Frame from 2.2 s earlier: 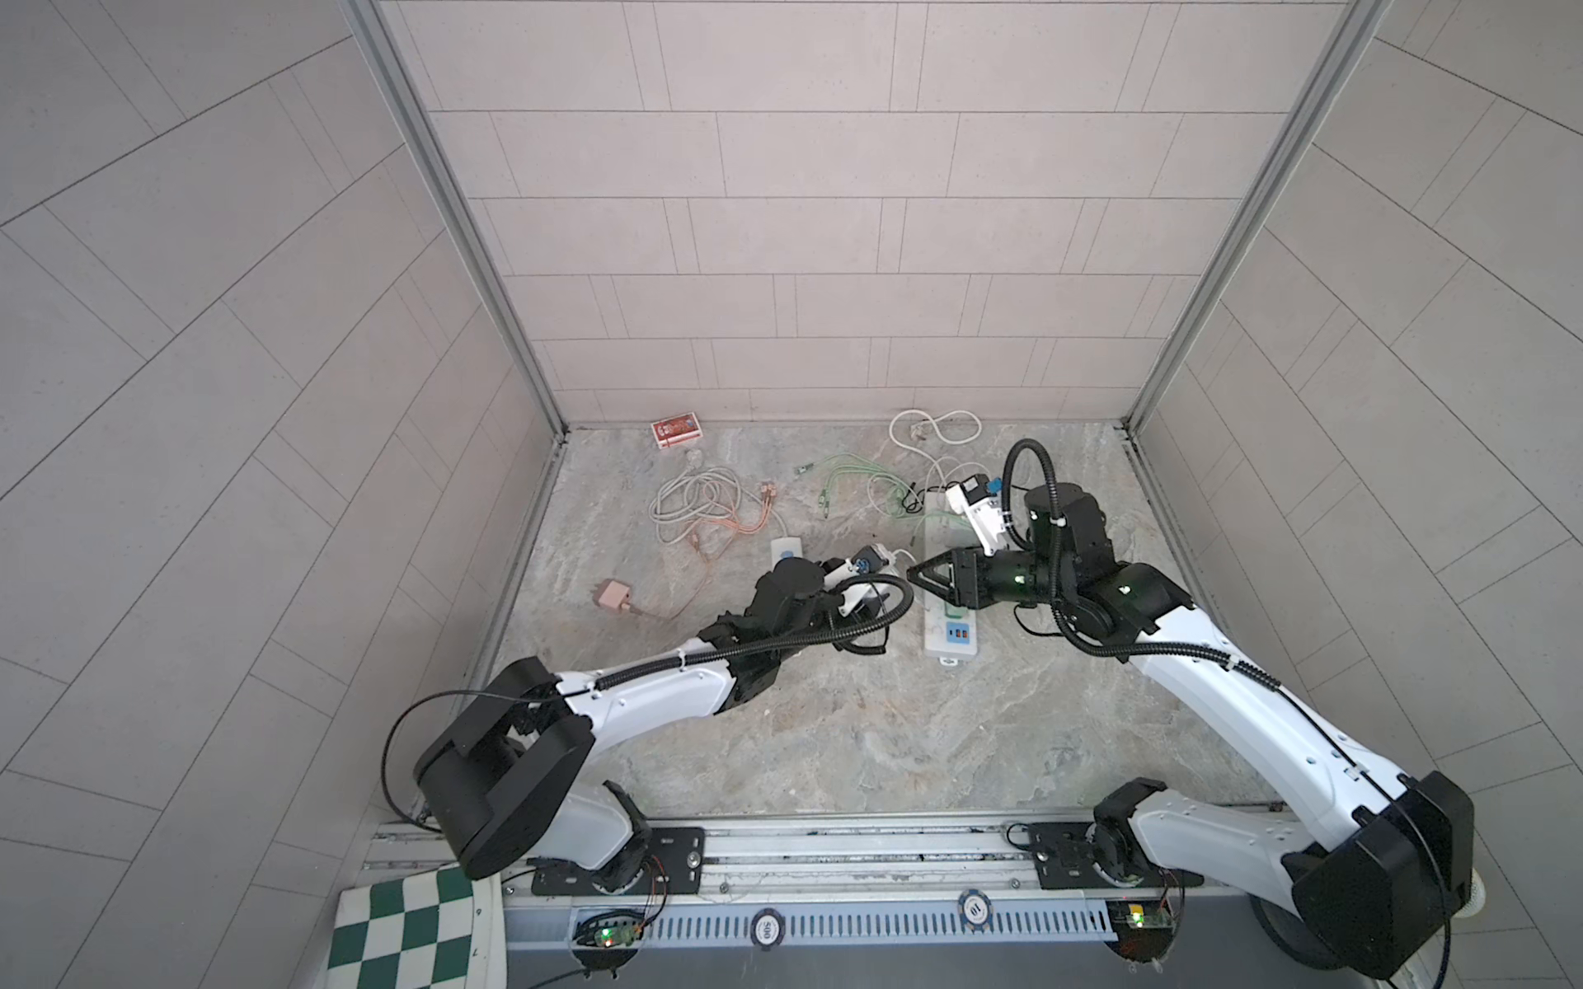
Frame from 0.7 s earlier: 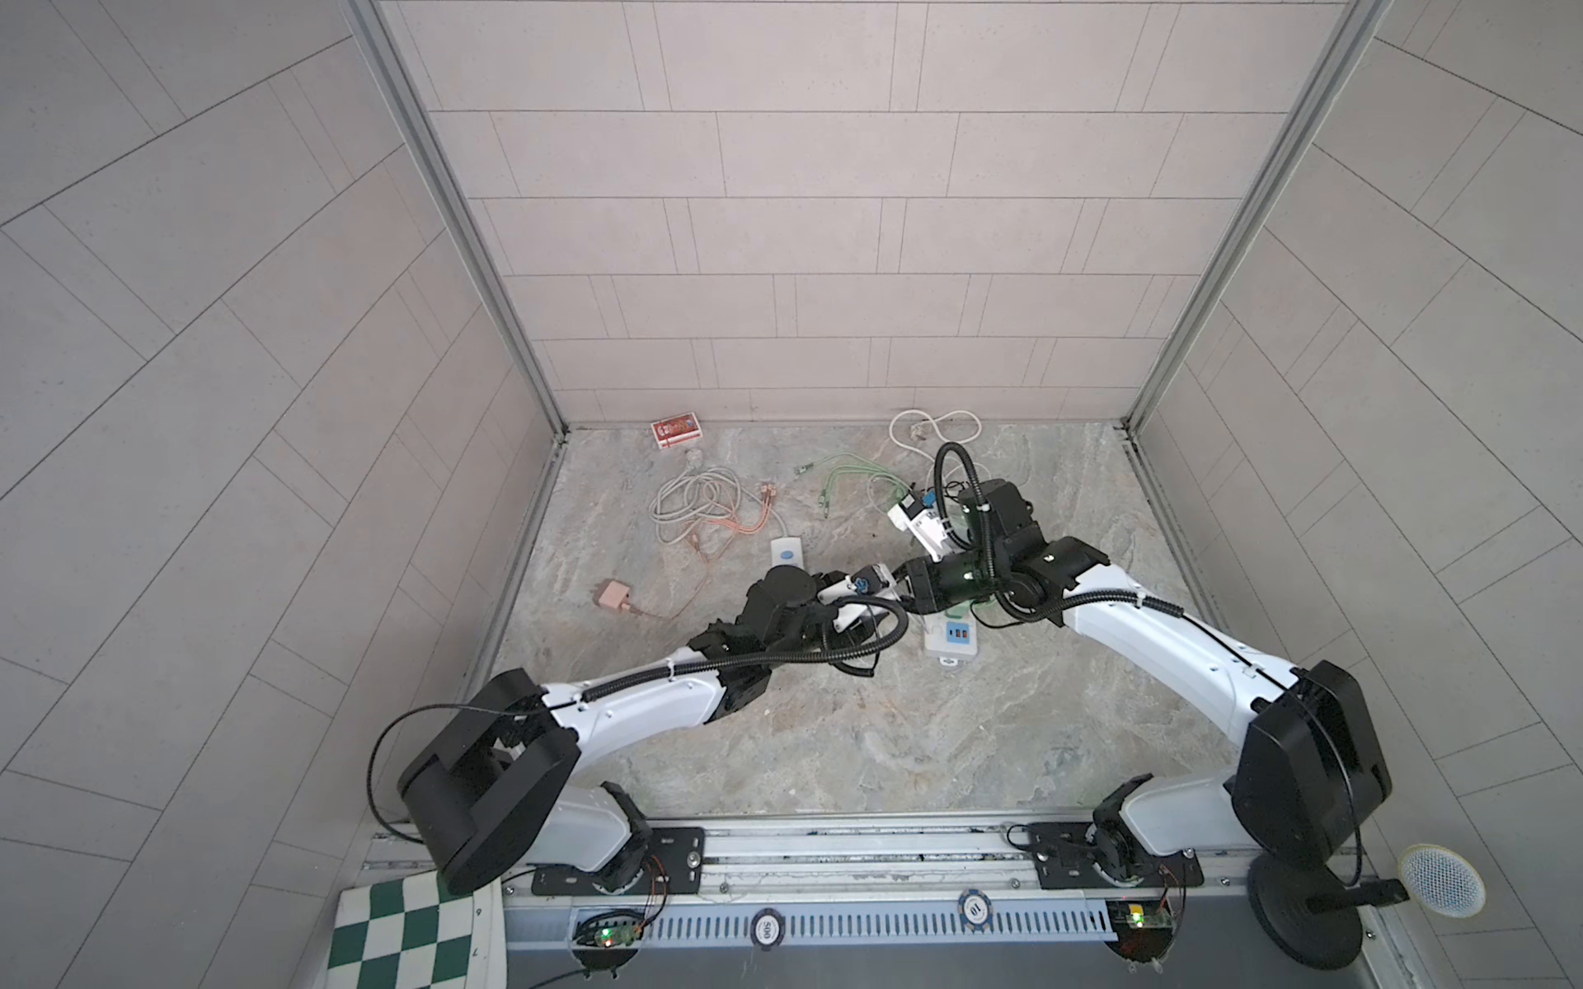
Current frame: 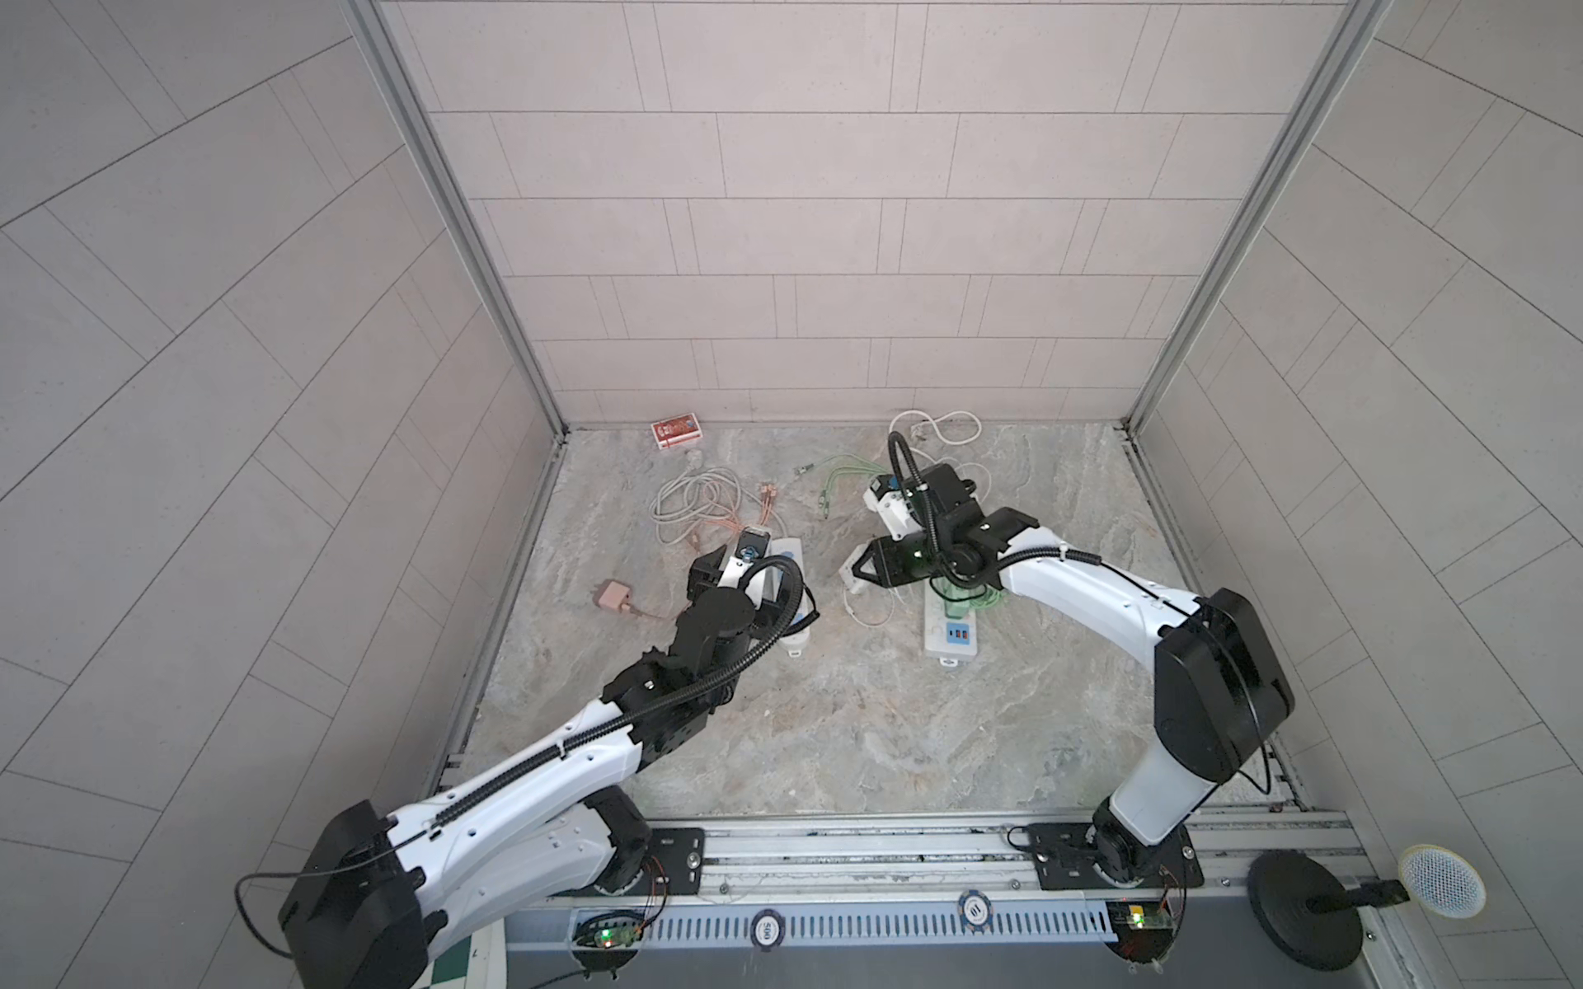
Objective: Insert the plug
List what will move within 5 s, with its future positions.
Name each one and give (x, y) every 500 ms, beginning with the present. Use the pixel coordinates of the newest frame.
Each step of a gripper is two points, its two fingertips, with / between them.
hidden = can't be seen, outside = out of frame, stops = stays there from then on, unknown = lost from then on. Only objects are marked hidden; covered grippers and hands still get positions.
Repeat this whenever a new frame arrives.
white plug adapter: (853, 571) (816, 564) (792, 558) hidden hidden hidden hidden hidden hidden hidden hidden
small white power strip with blue sockets: (789, 593) (789, 593) (789, 593) (789, 593) (789, 593) (789, 593) (789, 593) (789, 593) (819, 591) (830, 591) (836, 591)
left gripper: (740, 559)/(789, 586) (695, 579)/(749, 591) (672, 589)/(727, 599) (653, 598)/(707, 606) stops
right gripper: (853, 561)/(858, 581) (811, 554)/(819, 574) (787, 548)/(796, 569) (777, 546)/(794, 566) (774, 554)/(794, 571) (772, 556)/(794, 571) (769, 558)/(792, 573) (764, 559)/(789, 574) (789, 571)/(814, 581) (801, 556)/(825, 569) (810, 552)/(832, 567)

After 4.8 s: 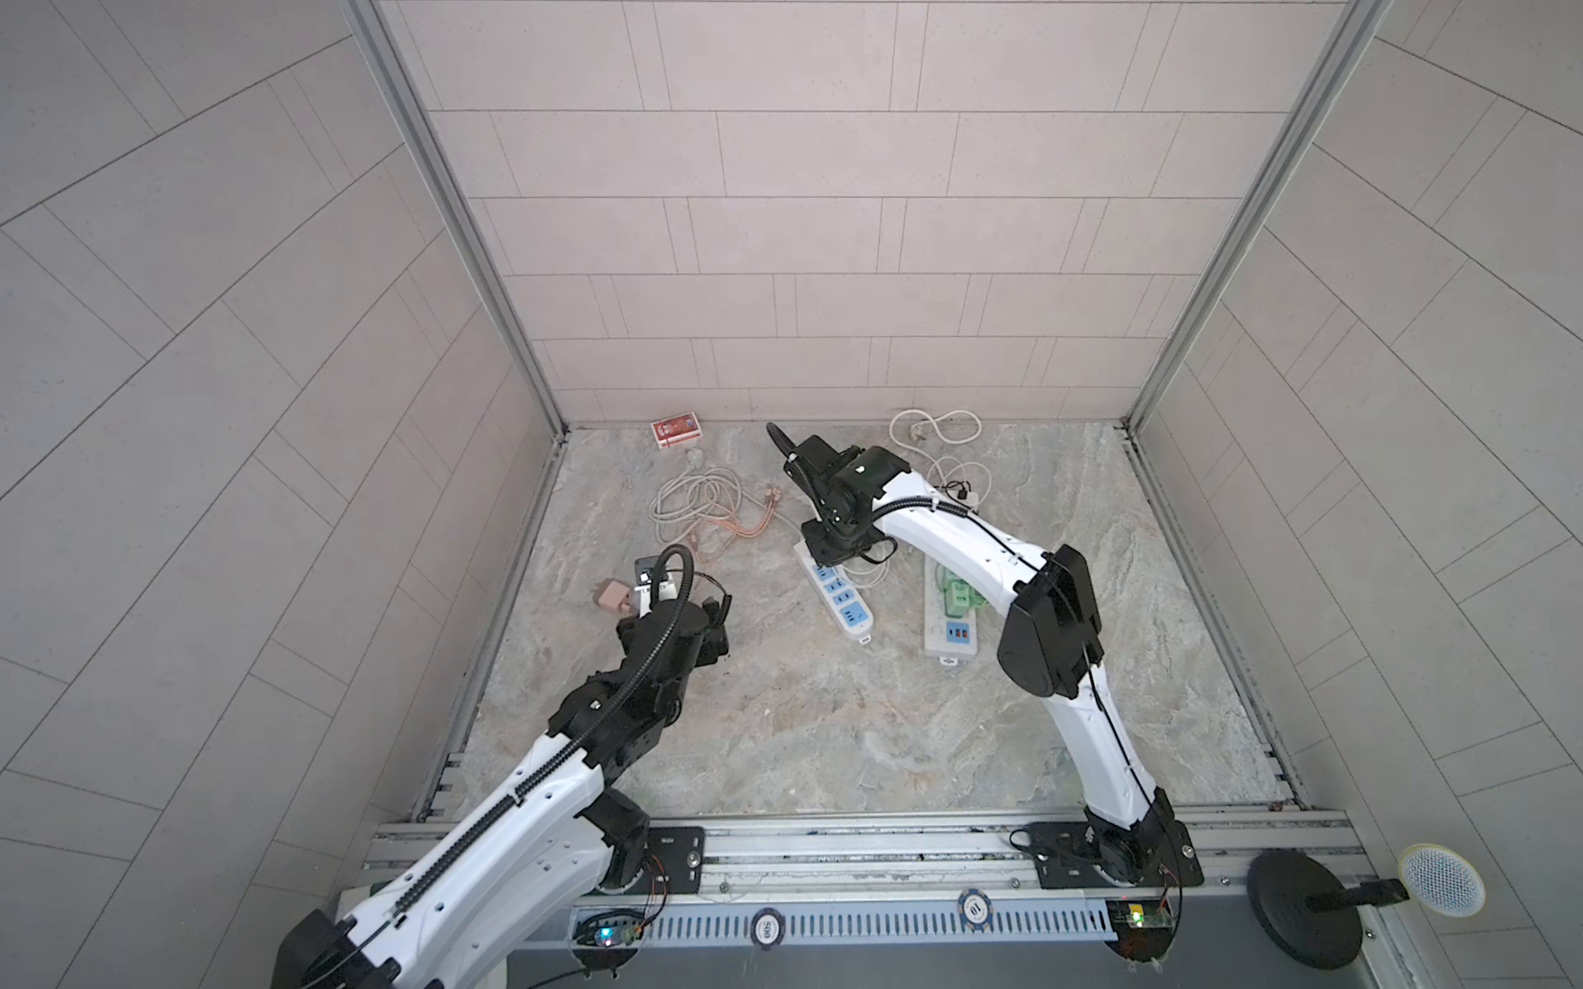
left gripper: (648, 601)/(700, 608) (648, 601)/(700, 608) (648, 601)/(700, 608) (648, 601)/(700, 608) (648, 601)/(700, 608) (645, 602)/(697, 608) (644, 603)/(696, 608) (640, 601)/(691, 607) (622, 593)/(666, 606) (609, 586)/(641, 607) (609, 586)/(630, 607)
right gripper: (809, 546)/(831, 561) (811, 561)/(834, 576) (804, 554)/(829, 569) (806, 554)/(831, 569) (806, 554)/(831, 569) (802, 552)/(827, 567) (800, 551)/(825, 567) (802, 550)/(827, 568) (810, 541)/(833, 558) (834, 538)/(853, 556) (891, 567)/(907, 587)

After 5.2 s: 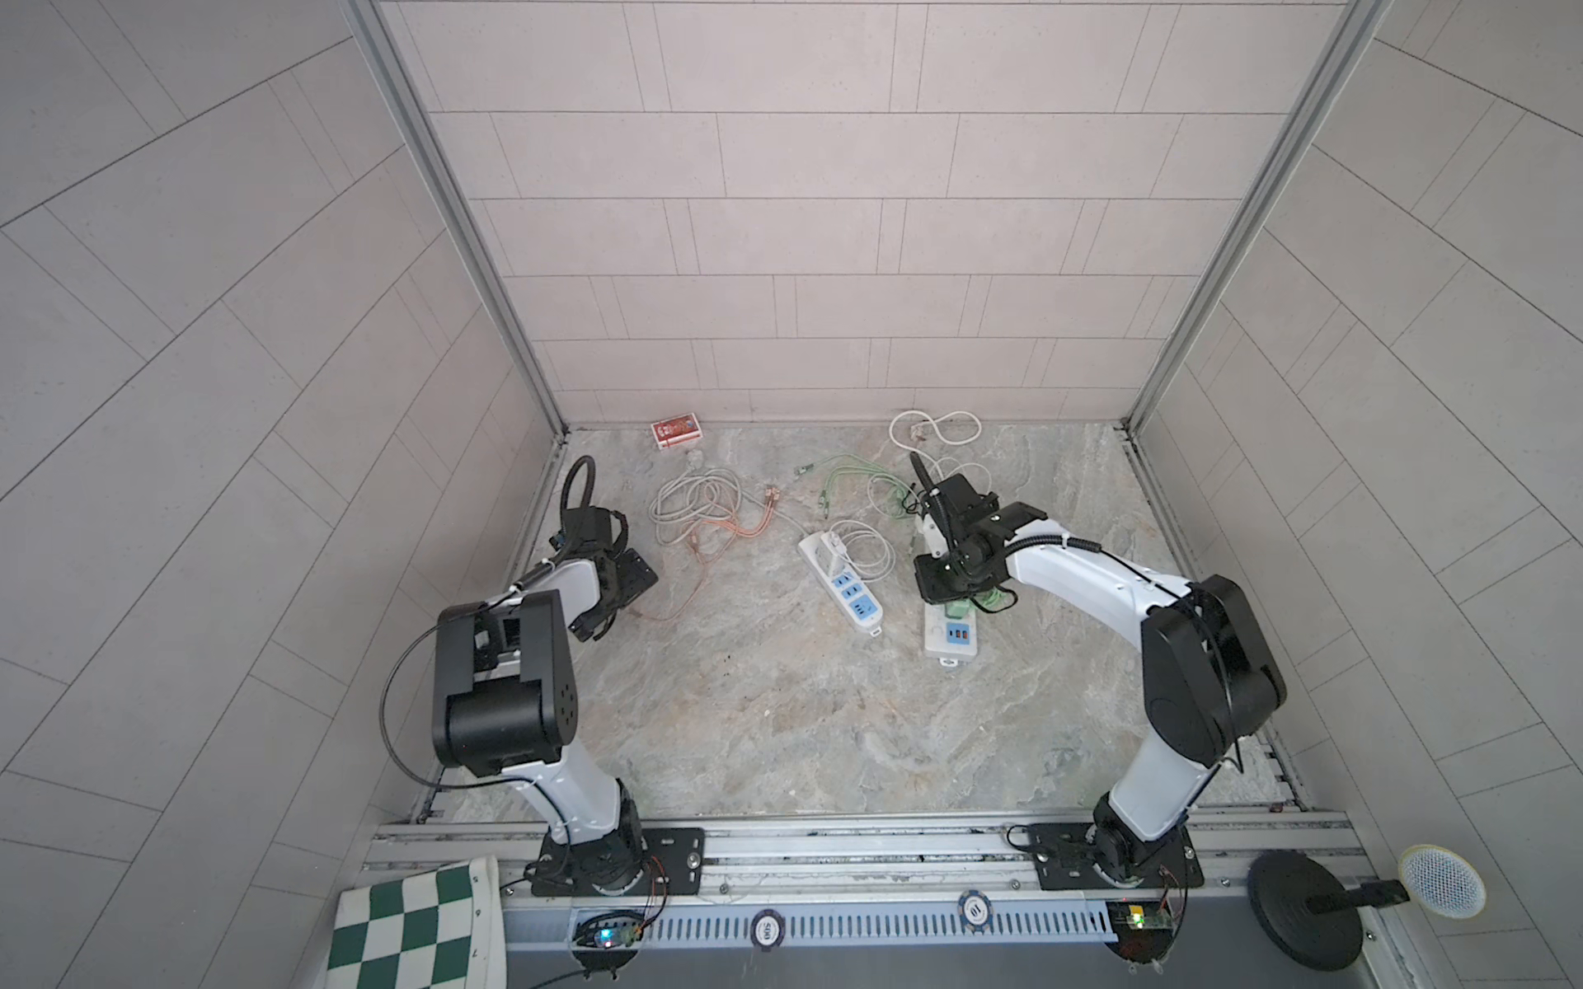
left gripper: (609, 586)/(626, 606) (609, 584)/(623, 601) (673, 586)/(685, 606) (737, 588)/(747, 611) (797, 576)/(800, 608) (825, 562)/(815, 594) (830, 559)/(815, 590) (830, 559)/(813, 588) (827, 560)/(810, 590) (820, 564)/(805, 593) (813, 567)/(799, 597)
right gripper: (920, 581)/(935, 601) (898, 571)/(910, 591) (889, 561)/(900, 581) (881, 551)/(890, 571) (885, 561)/(894, 581) (884, 599)/(895, 619) (887, 595)/(898, 613) (885, 579)/(895, 592) (872, 565)/(882, 576) (874, 556)/(884, 571) (875, 547)/(885, 565)

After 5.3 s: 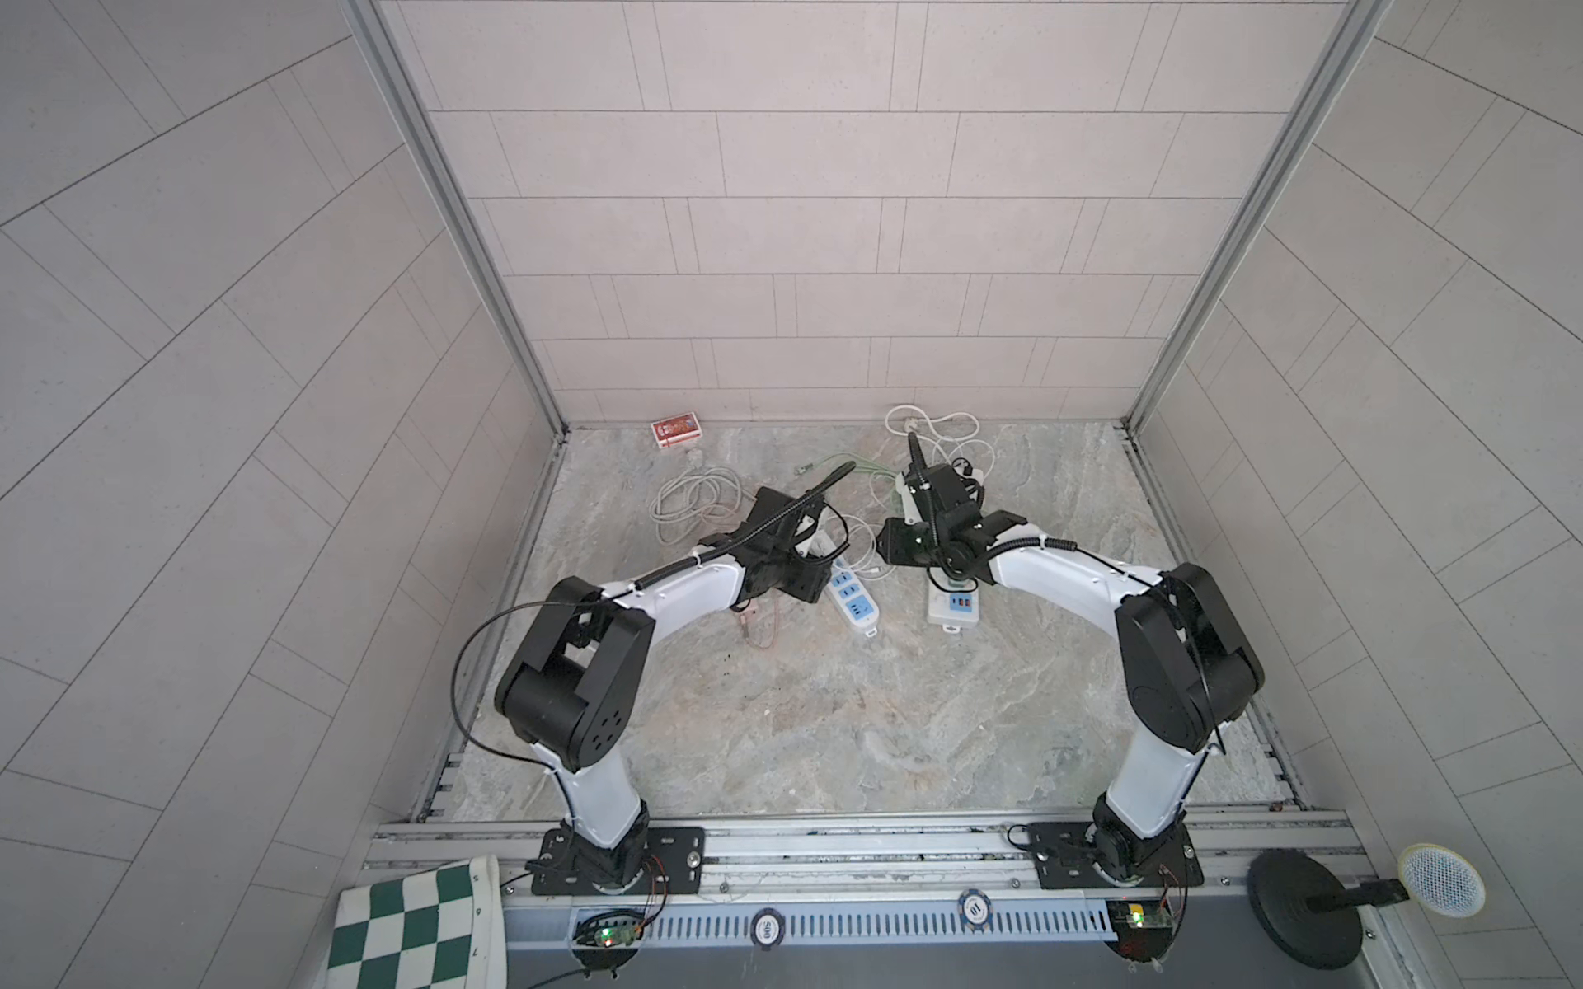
left gripper: (809, 569)/(796, 598) (804, 573)/(792, 603) (785, 581)/(773, 608) (727, 587)/(725, 612) (727, 596)/(727, 620) (727, 593)/(727, 618) (729, 593)/(729, 618) (732, 593)/(732, 618) (734, 592)/(736, 616) stops
right gripper: (876, 541)/(886, 561) (887, 562)/(897, 582) (883, 575)/(896, 595) (856, 550)/(868, 570) (822, 543)/(835, 563) (814, 539)/(827, 559) (818, 537)/(830, 557) stops

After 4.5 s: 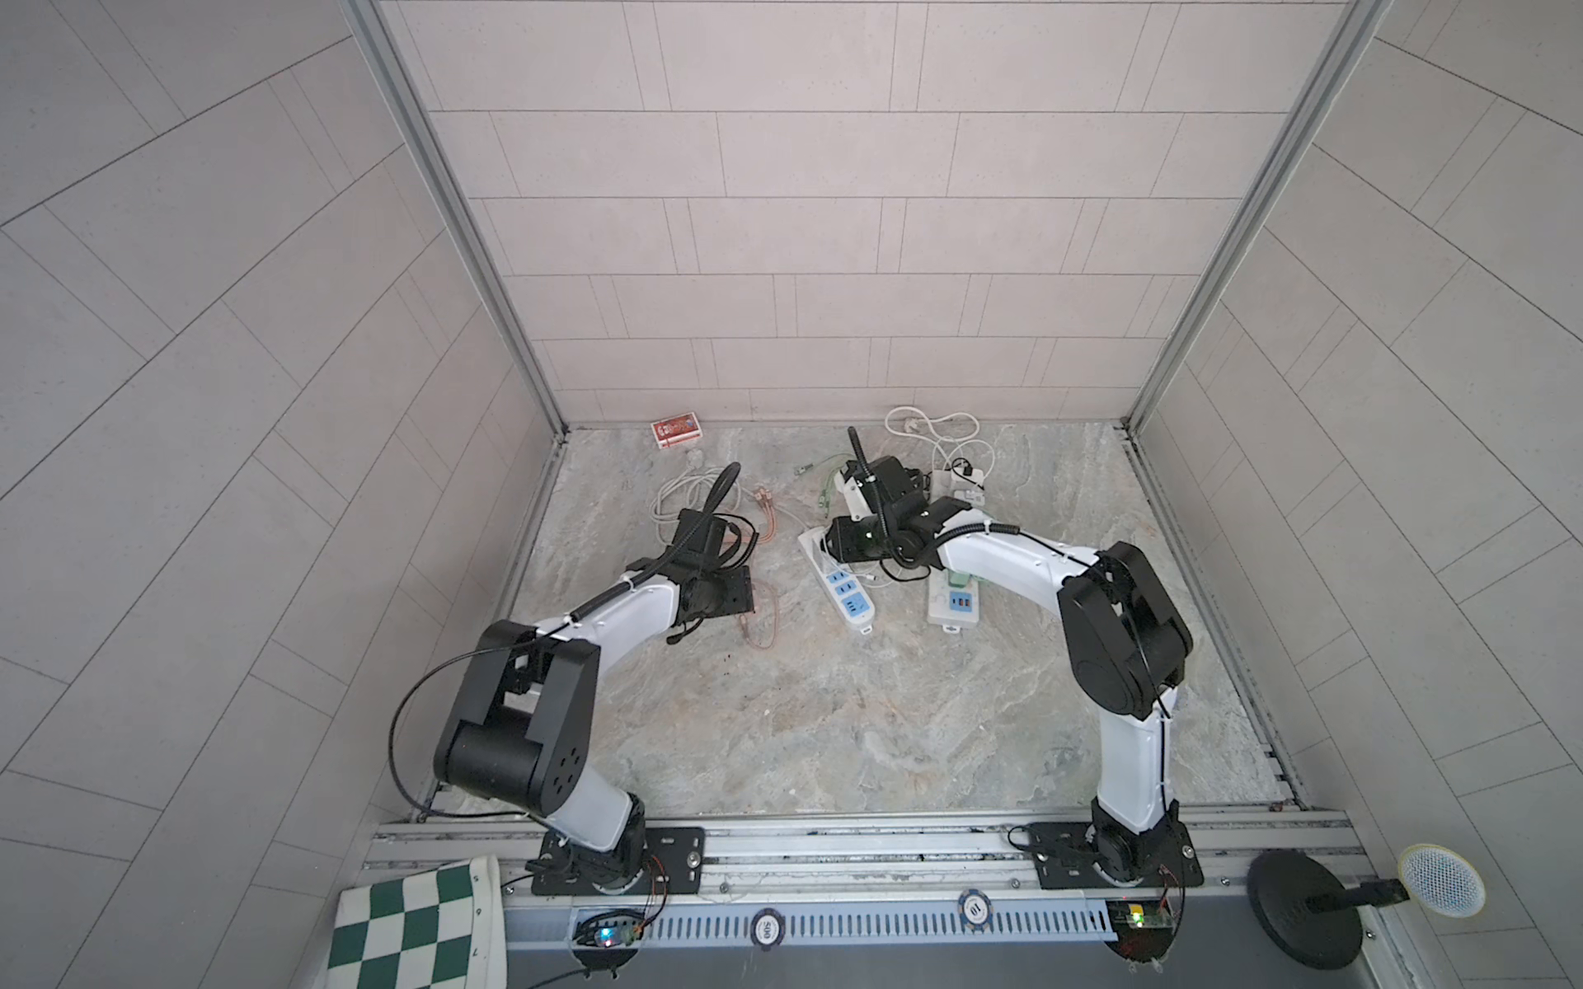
pink plug adapter: (744, 606) hidden hidden hidden hidden (758, 606) (764, 606) (787, 611) (799, 626) hidden hidden
left gripper: (740, 591)/(742, 613) (746, 592)/(745, 617) (755, 597)/(755, 621) (768, 603)/(772, 629) (770, 599)/(768, 625) (754, 581)/(744, 603) (749, 581)/(740, 603) (772, 608)/(759, 630) (793, 617)/(780, 642) (811, 624)/(794, 648) (822, 627)/(805, 651)
right gripper: (824, 539)/(836, 559) (830, 542)/(842, 562) (853, 555)/(866, 575) (887, 583)/(901, 603) (907, 621)/(925, 643) (913, 631)/(933, 654) (915, 635)/(937, 658) stops

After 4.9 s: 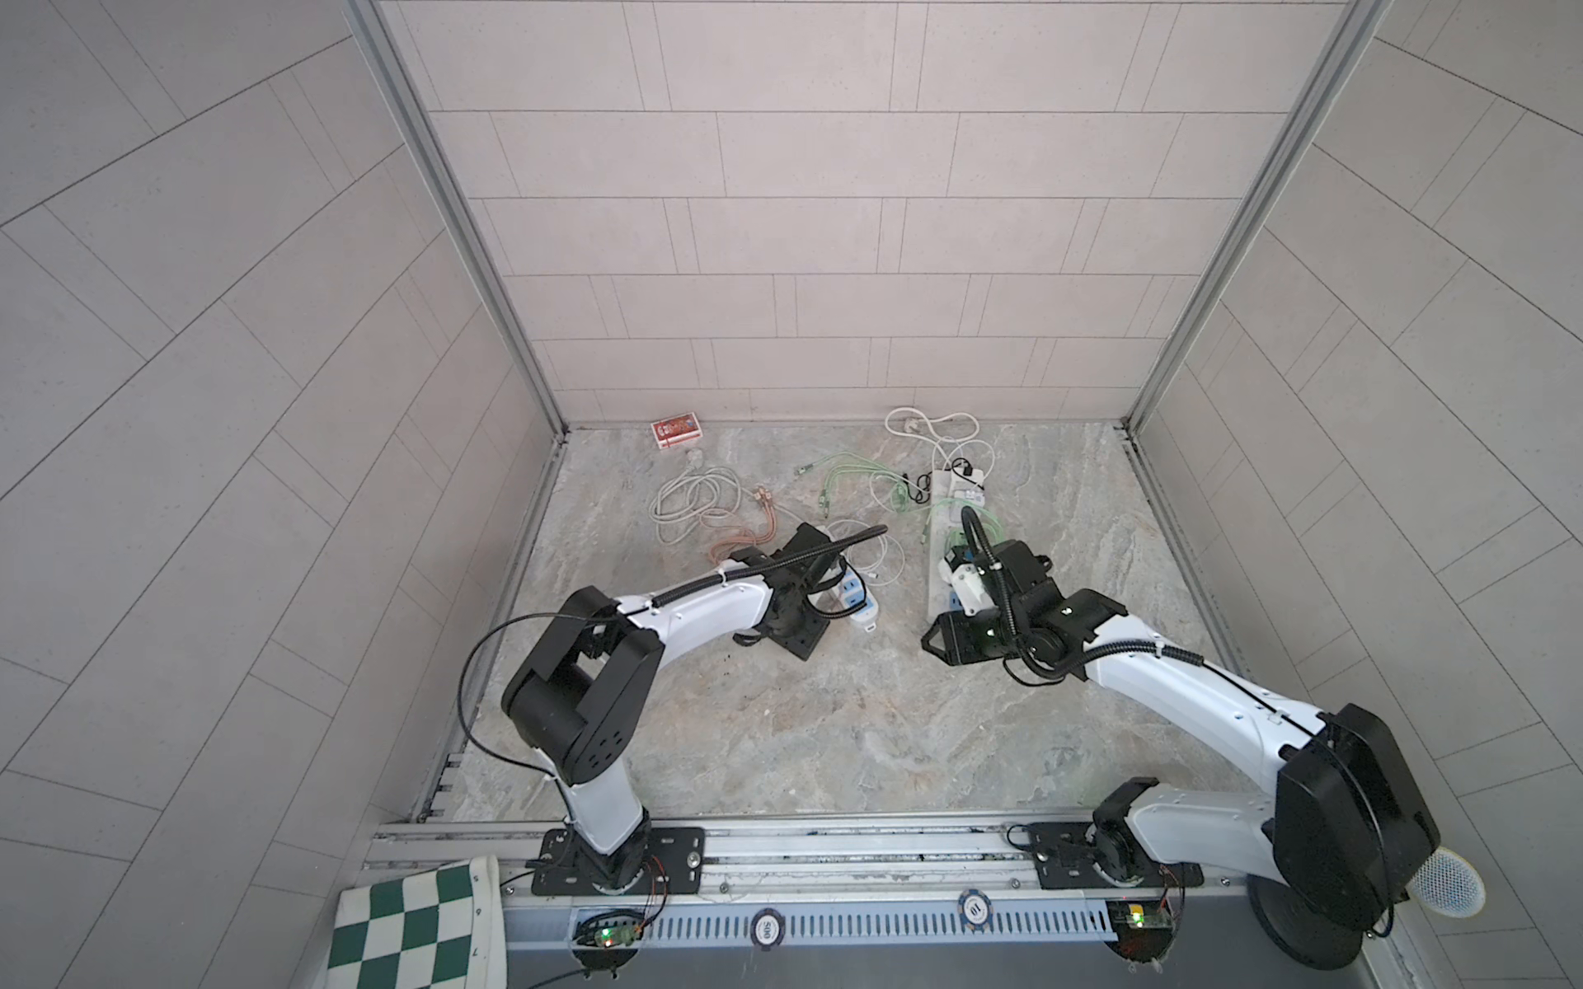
pink plug adapter: hidden hidden hidden (829, 613) (827, 611) (826, 615) (837, 608) (850, 599) stops
left gripper: (821, 626)/(804, 650) (825, 631)/(807, 656) (826, 629)/(809, 654) (820, 608)/(834, 631) (817, 601)/(839, 628) (814, 605)/(836, 634) (808, 605)/(833, 636) (802, 604)/(830, 637) (799, 606)/(829, 640) (806, 601)/(836, 635) (791, 598)/(824, 630)
right gripper: (920, 640)/(942, 663) (920, 640)/(942, 663) (920, 642)/(942, 663) (894, 625)/(909, 641) (848, 617)/(859, 631) (829, 608)/(838, 625) (834, 600)/(845, 619) (844, 594)/(856, 613) stops

